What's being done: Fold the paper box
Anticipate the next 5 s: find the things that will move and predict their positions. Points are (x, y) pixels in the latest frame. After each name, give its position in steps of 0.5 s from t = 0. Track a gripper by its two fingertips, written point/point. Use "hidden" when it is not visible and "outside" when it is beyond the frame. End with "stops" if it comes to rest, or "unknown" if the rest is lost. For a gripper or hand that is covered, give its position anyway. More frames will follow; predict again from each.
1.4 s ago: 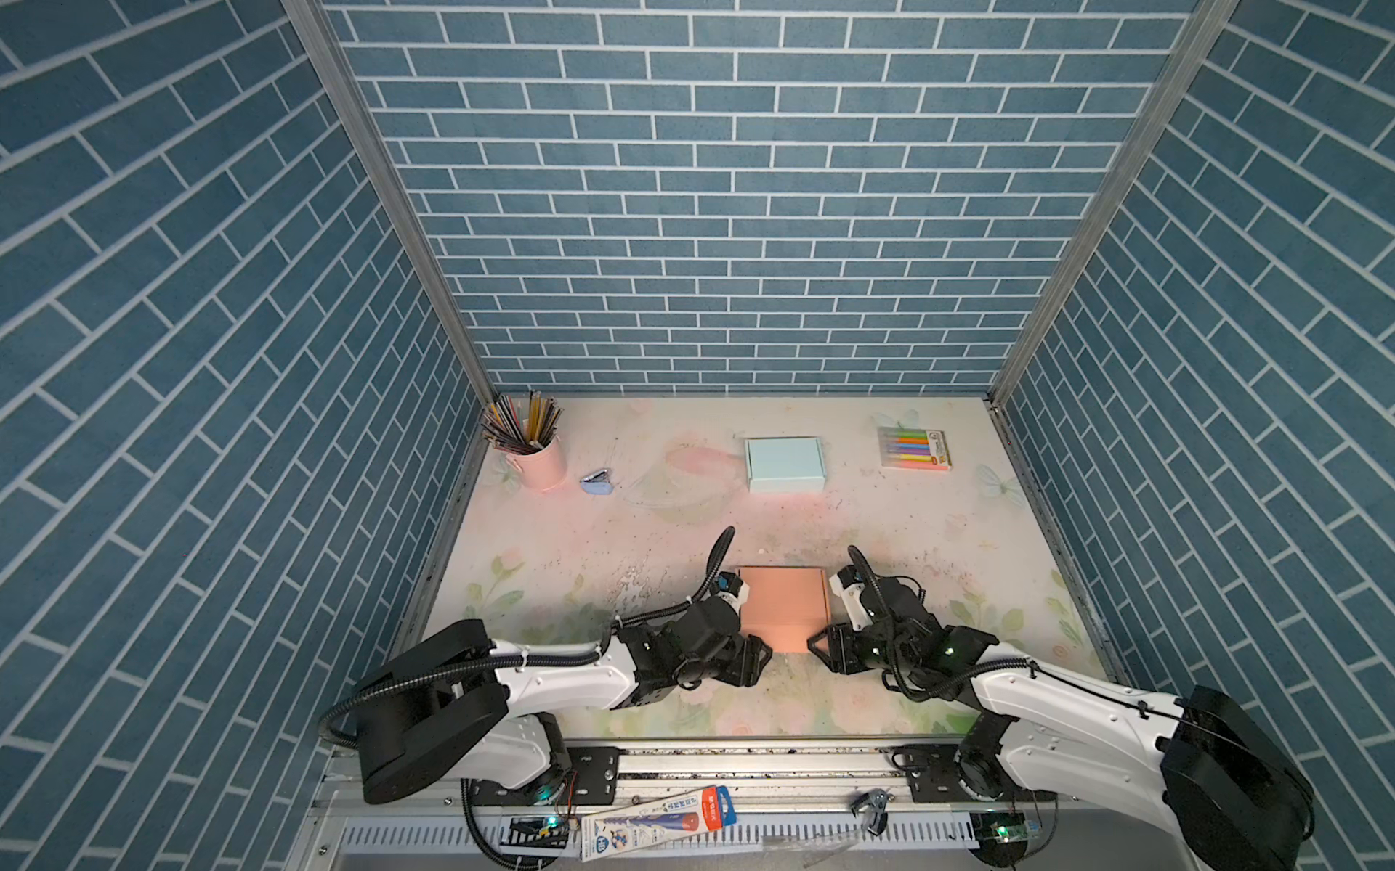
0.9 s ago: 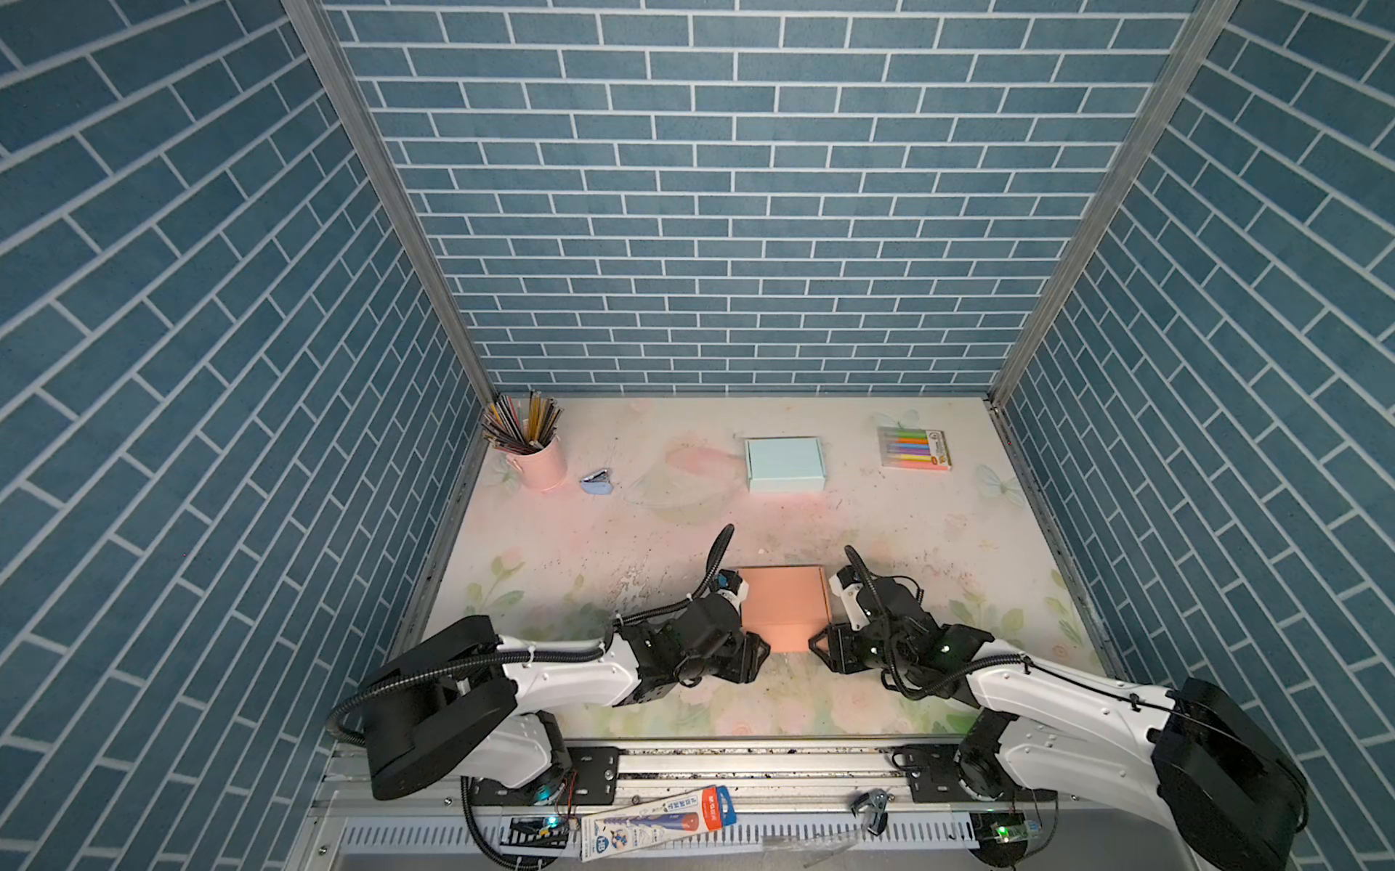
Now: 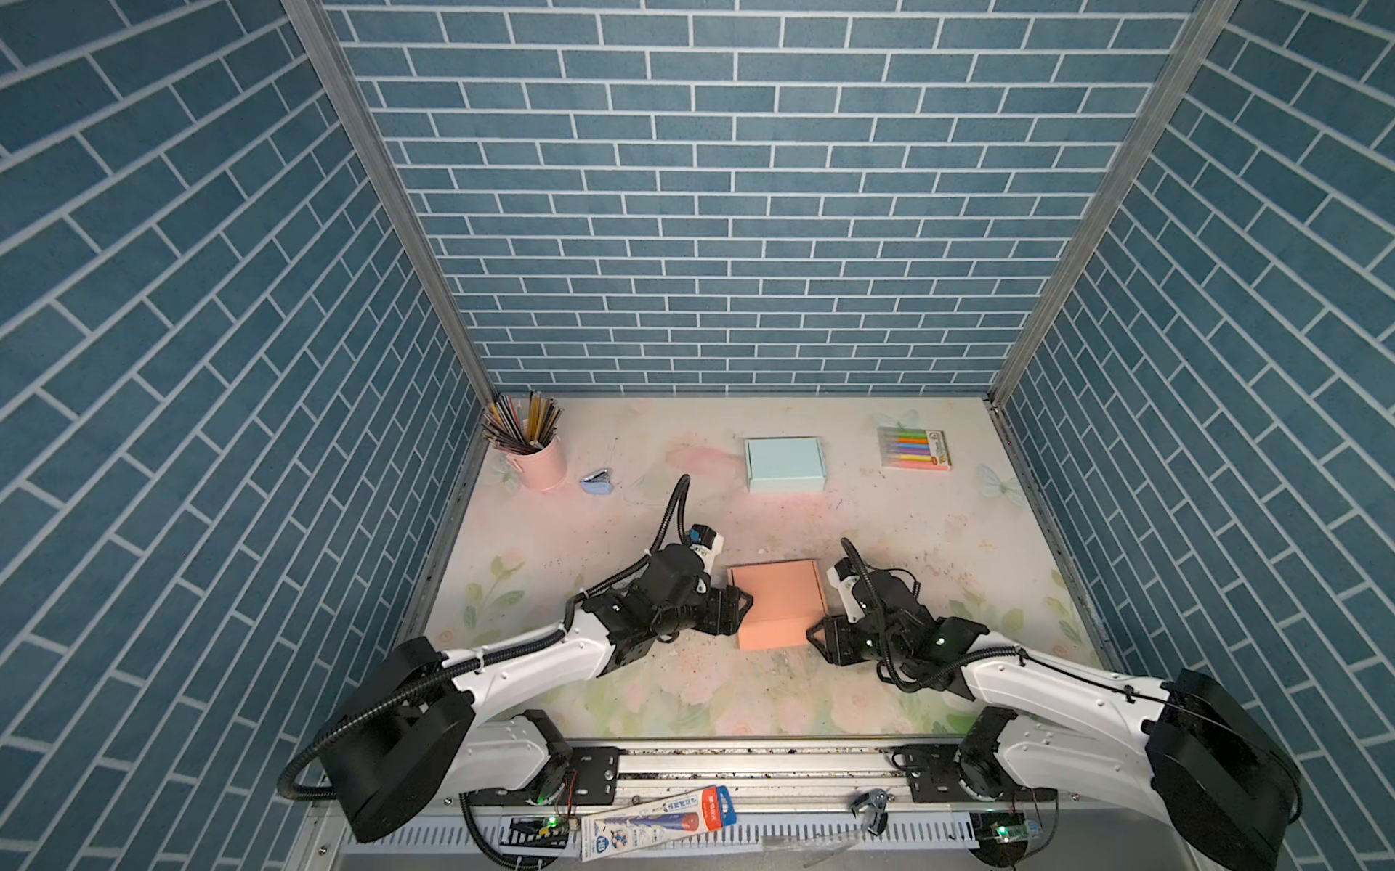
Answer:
robot's left gripper: (716, 593)/(751, 601) (720, 553)/(755, 561) (731, 558)/(763, 569) (732, 571)/(762, 582) stops
robot's right gripper: (808, 635)/(828, 632) (808, 632)/(829, 628) (807, 632)/(828, 628) (809, 627)/(830, 623) (808, 623)/(829, 619) (822, 628)/(843, 624) (817, 594)/(833, 591) (803, 601)/(815, 598) (798, 605)/(810, 602) (797, 606)/(808, 603) (796, 629)/(808, 625)

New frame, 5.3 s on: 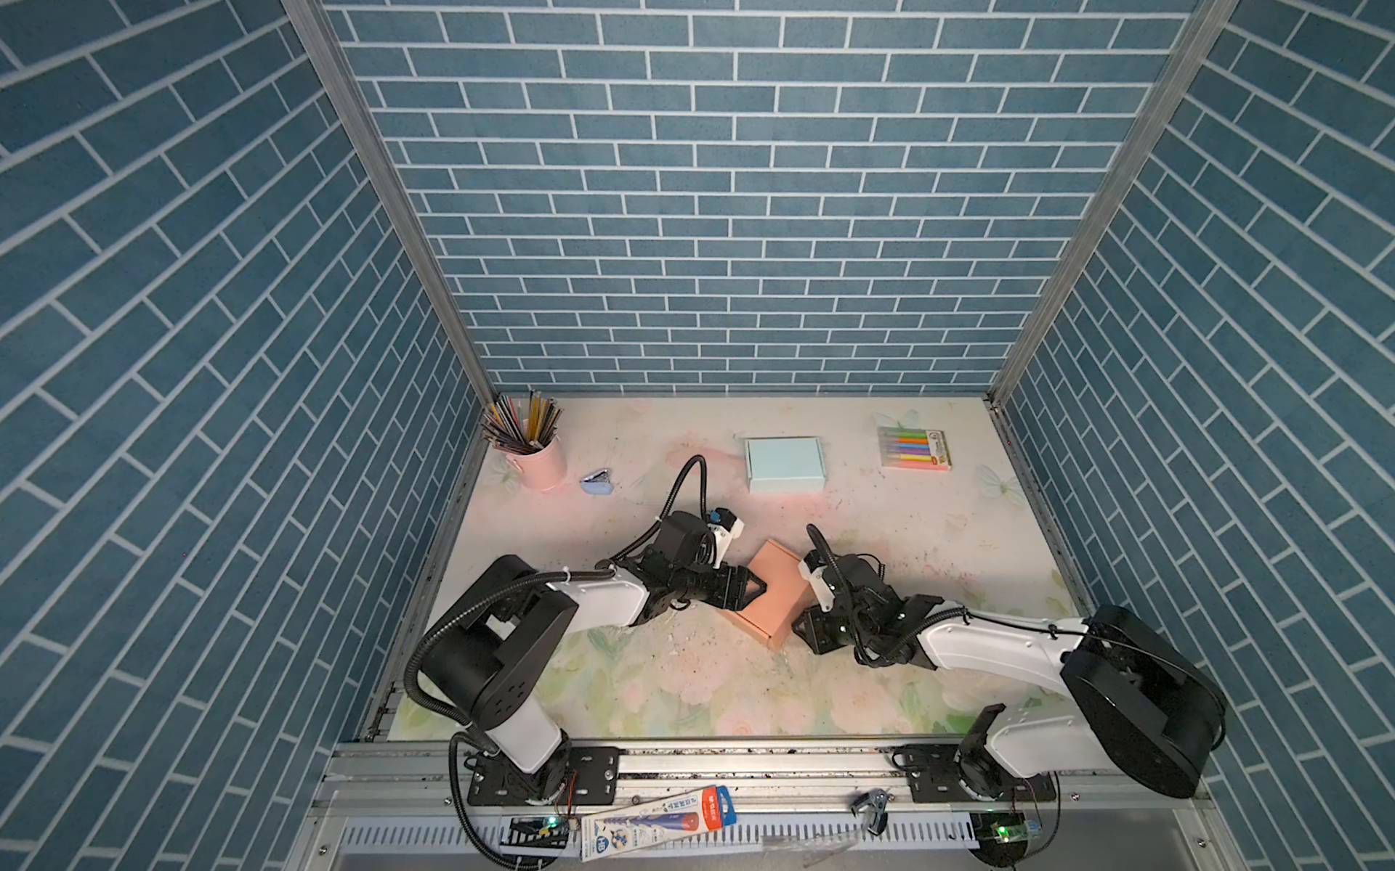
robot's left gripper: (740, 581)/(766, 589) (742, 585)/(767, 594) (736, 595)/(762, 604) (729, 602)/(754, 610) (739, 574)/(764, 581) (746, 576)/(770, 582) (751, 574)/(775, 580) (752, 573)/(777, 578) (730, 566)/(762, 574) (711, 615)/(747, 627) (732, 643)/(768, 655)
robot's right gripper: (793, 627)/(804, 624) (790, 629)/(801, 626) (792, 628)/(803, 625) (823, 606)/(835, 605) (826, 608)/(837, 607) (813, 596)/(823, 595) (809, 594)/(819, 594) (809, 595)/(820, 595) (816, 585)/(838, 583) (791, 553)/(818, 549) (778, 558)/(803, 555)

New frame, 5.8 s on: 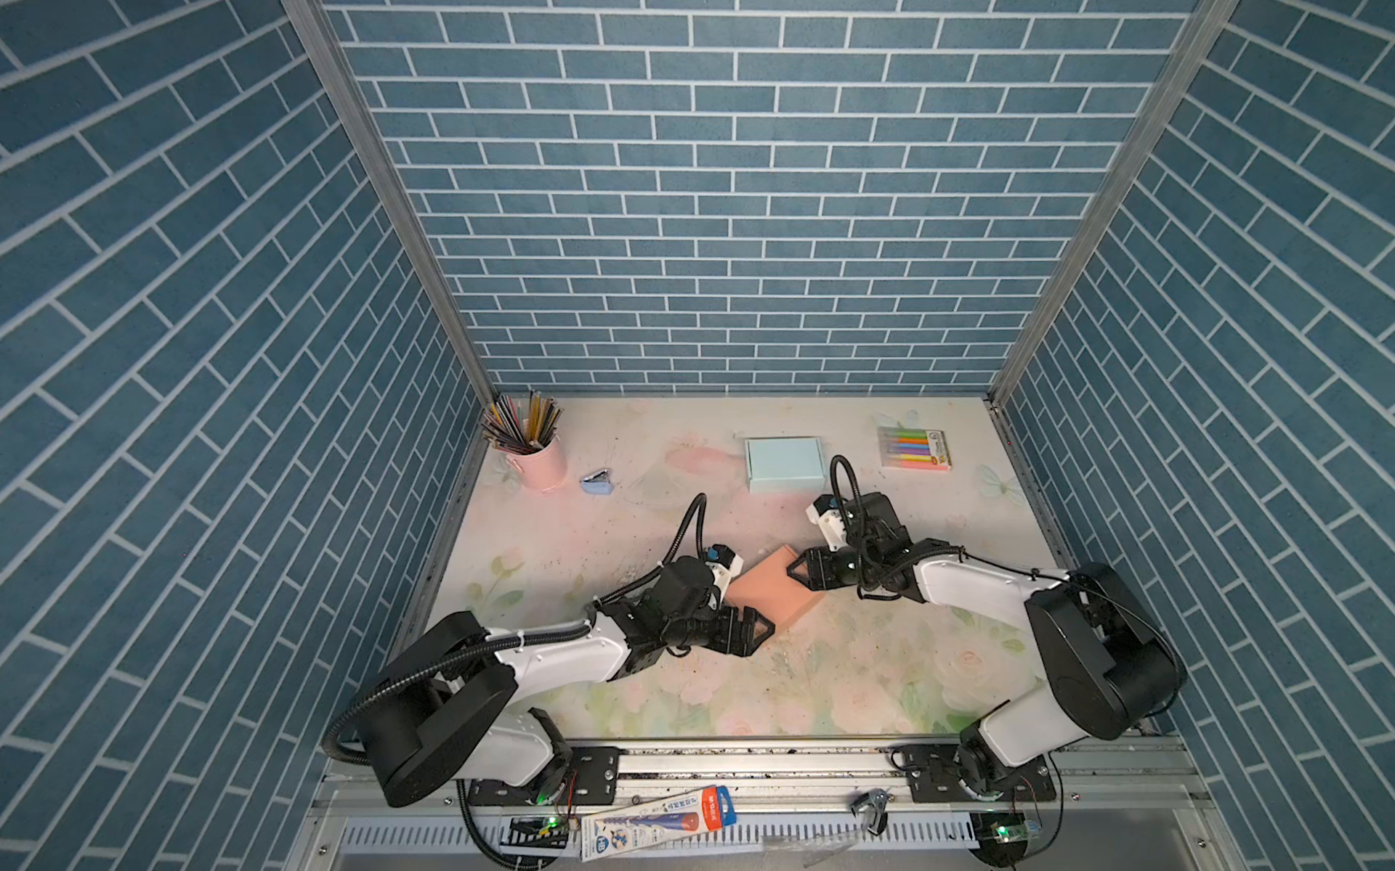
salmon paper box: (774, 592) (785, 581) (793, 568) stops
robot's left gripper: (737, 620)/(773, 629) (742, 592)/(779, 601) (753, 567)/(789, 575) (756, 563)/(791, 571) (724, 556)/(761, 562) (660, 548)/(704, 559) (600, 532)/(650, 532) (561, 537)/(614, 534) (538, 540)/(590, 533) (534, 525)/(584, 517) (536, 521)/(585, 514)
robot's right gripper: (787, 572)/(806, 569) (804, 571)/(824, 569) (816, 567)/(836, 567) (814, 563)/(840, 564) (819, 550)/(856, 550) (852, 551)/(898, 549) (900, 538)/(955, 544) (933, 544)/(993, 555) (950, 545)/(1008, 560) (947, 530)/(1004, 544) (945, 521)/(1001, 533)

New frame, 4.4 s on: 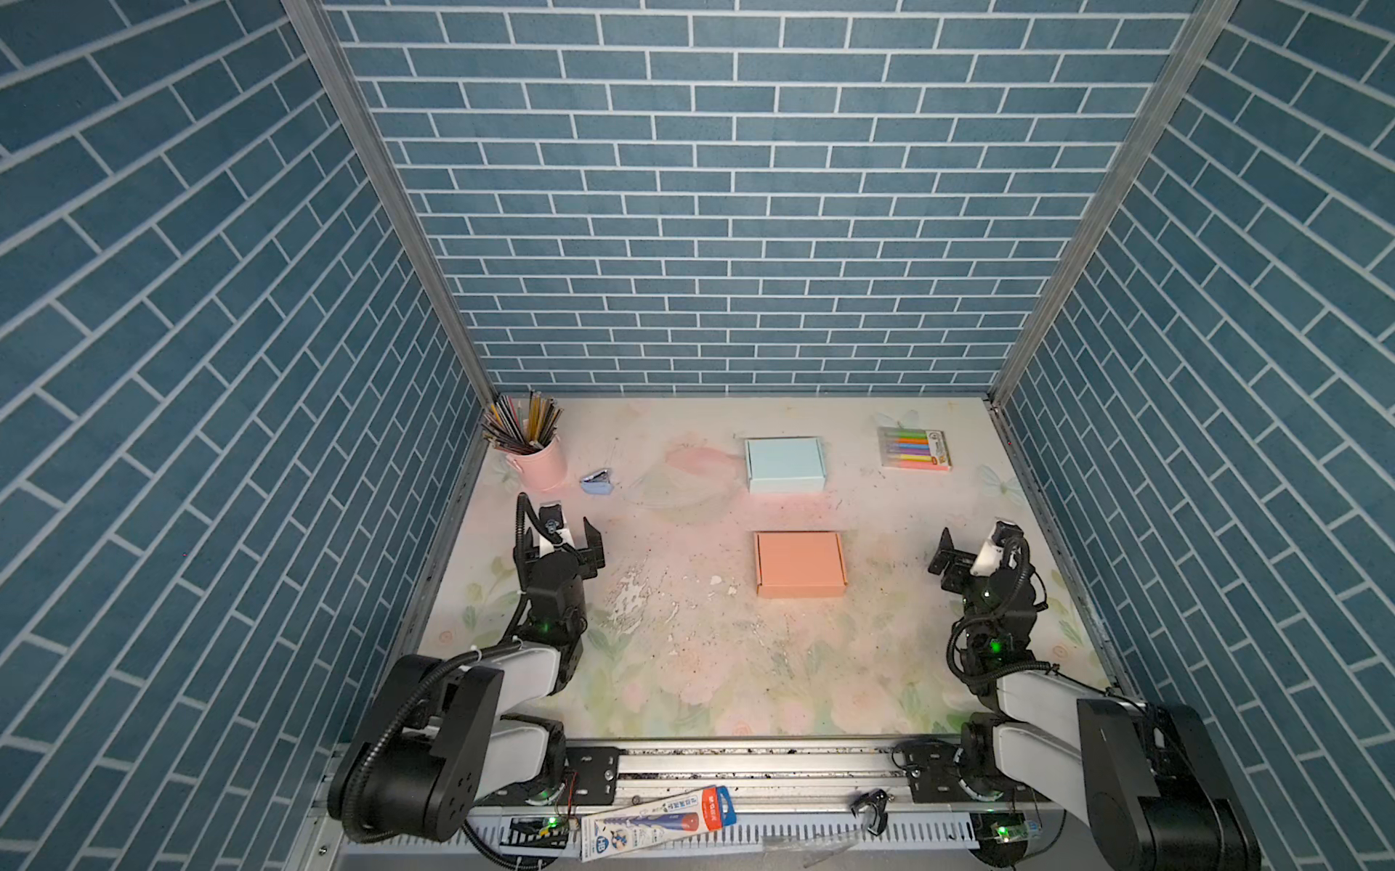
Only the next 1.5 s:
robot's right gripper: (948, 532)/(1005, 546) (945, 522)/(1001, 534) (941, 508)/(995, 519) (941, 509)/(994, 520)

